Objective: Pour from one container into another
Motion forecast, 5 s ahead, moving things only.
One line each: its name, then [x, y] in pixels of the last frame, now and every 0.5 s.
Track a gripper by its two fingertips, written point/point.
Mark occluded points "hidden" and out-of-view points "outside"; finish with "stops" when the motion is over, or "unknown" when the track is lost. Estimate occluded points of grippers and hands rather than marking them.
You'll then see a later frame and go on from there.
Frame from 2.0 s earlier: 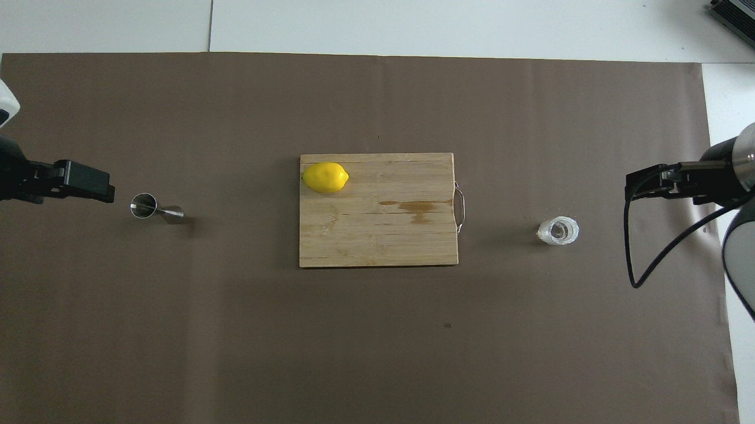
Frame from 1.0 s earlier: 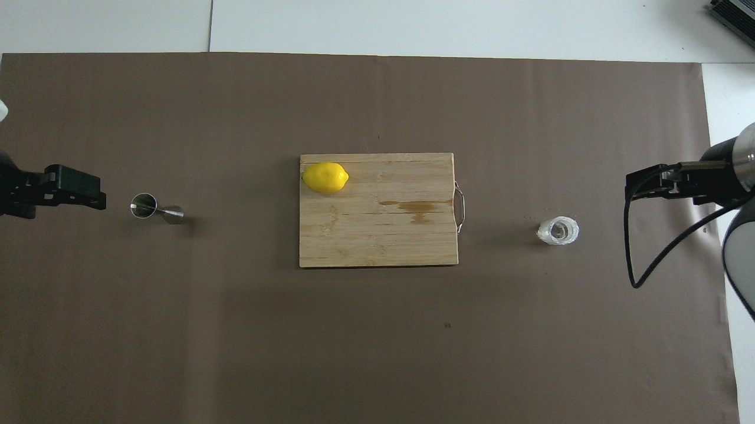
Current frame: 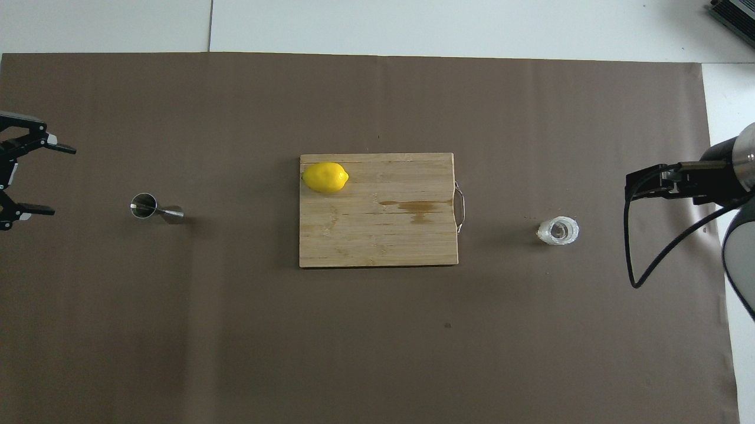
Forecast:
steel jigger: [156, 210] [156, 210] [156, 210] [156, 210] [156, 210] [156, 210] [156, 210] [156, 209] [154, 199] [171, 174] [218, 159]
robot's left gripper: [68, 149]/[60, 206] [95, 177]/[109, 224] [115, 201]/[138, 238] [125, 195]/[151, 228] [131, 190]/[159, 221] [128, 189]/[156, 220] [129, 188]/[157, 218] [137, 191]/[156, 213] [138, 188]/[154, 205] [162, 154]/[177, 174] [246, 123]/[262, 140]

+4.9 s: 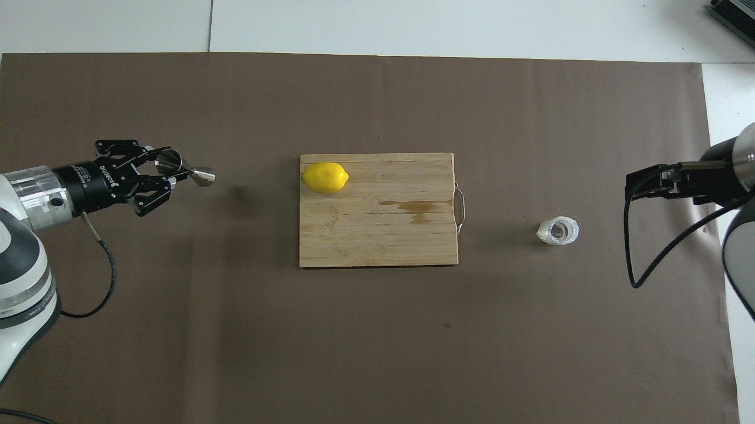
steel jigger: [182, 167] [323, 135] [409, 176] [429, 204] [428, 214] stops
robot's left gripper: [227, 130]/[242, 147] [315, 116]/[333, 136] [403, 158]/[419, 181] [425, 189]/[439, 211] [425, 198]/[437, 219] [427, 202]/[439, 225] [408, 181]/[427, 225] [346, 144]/[354, 197] [304, 119]/[290, 171] [229, 128]/[196, 169] [183, 152]/[132, 167]
robot's right gripper: [694, 197]/[633, 192] [694, 197]/[633, 192] [694, 197]/[633, 192] [694, 197]/[633, 192] [694, 197]/[633, 192] [694, 197]/[633, 192] [691, 205]/[629, 201] [685, 202]/[625, 208] [645, 197]/[605, 226] [614, 202]/[595, 240] [580, 207]/[576, 247]

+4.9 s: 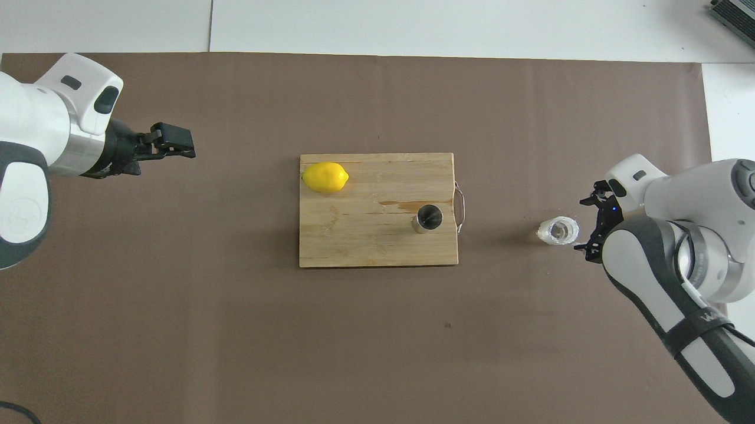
small clear glass: [558, 231] [558, 231] [557, 231] [554, 229] [529, 213] [506, 201] [482, 196] [466, 197] hidden hidden [462, 204]
robot's left gripper: [189, 149]/[140, 167] [122, 172]/[68, 173] [61, 183]/outside [80, 188]/[13, 183] [84, 202]/[19, 200] [83, 211]/[17, 209] [94, 214]/[28, 214] stops
robot's right gripper: [583, 205]/[577, 246] [564, 213]/[564, 253] [552, 216]/[554, 251] [549, 221]/[549, 242] [527, 202]/[525, 224] [505, 192]/[501, 215] [491, 185]/[484, 209] [474, 179]/[466, 203] [471, 177]/[467, 202] [470, 184]/[468, 210] [465, 188]/[467, 214]

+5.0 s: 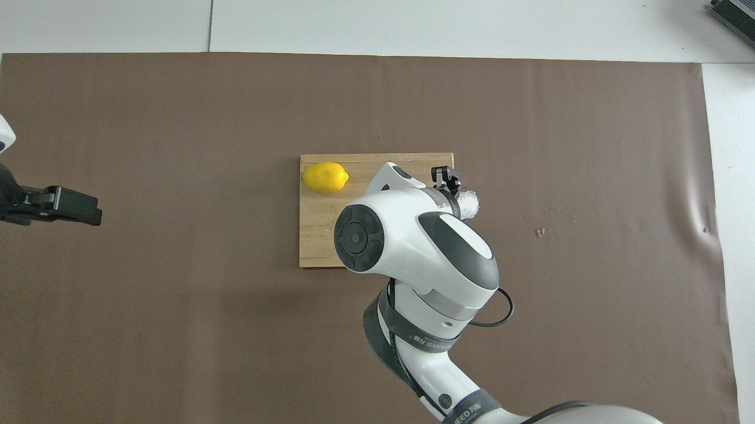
small clear glass: [462, 204] [457, 209] [456, 209] [462, 206] [467, 206] hidden hidden [530, 231] [542, 235] [559, 236] [564, 234]
robot's right gripper: [465, 188]/[467, 214] [463, 192]/[467, 217] [458, 192]/[464, 217] [463, 189]/[468, 214] [472, 191]/[475, 217] [490, 188]/[493, 214] [511, 191]/[514, 213] [521, 215]/[522, 237] [537, 227]/[539, 248] [558, 226]/[561, 247] [559, 214]/[565, 248]

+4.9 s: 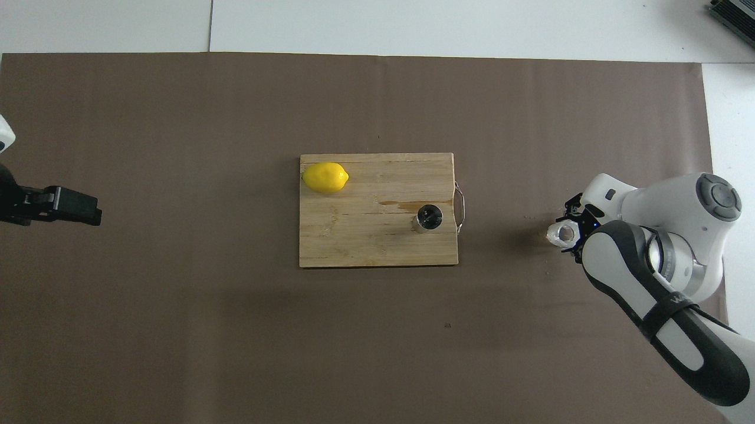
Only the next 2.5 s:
robot's right gripper: [558, 219]/[564, 249] [571, 188]/[573, 231] [588, 164]/[568, 205] [610, 176]/[565, 195] [657, 191]/[600, 193] [693, 193]/[631, 190]

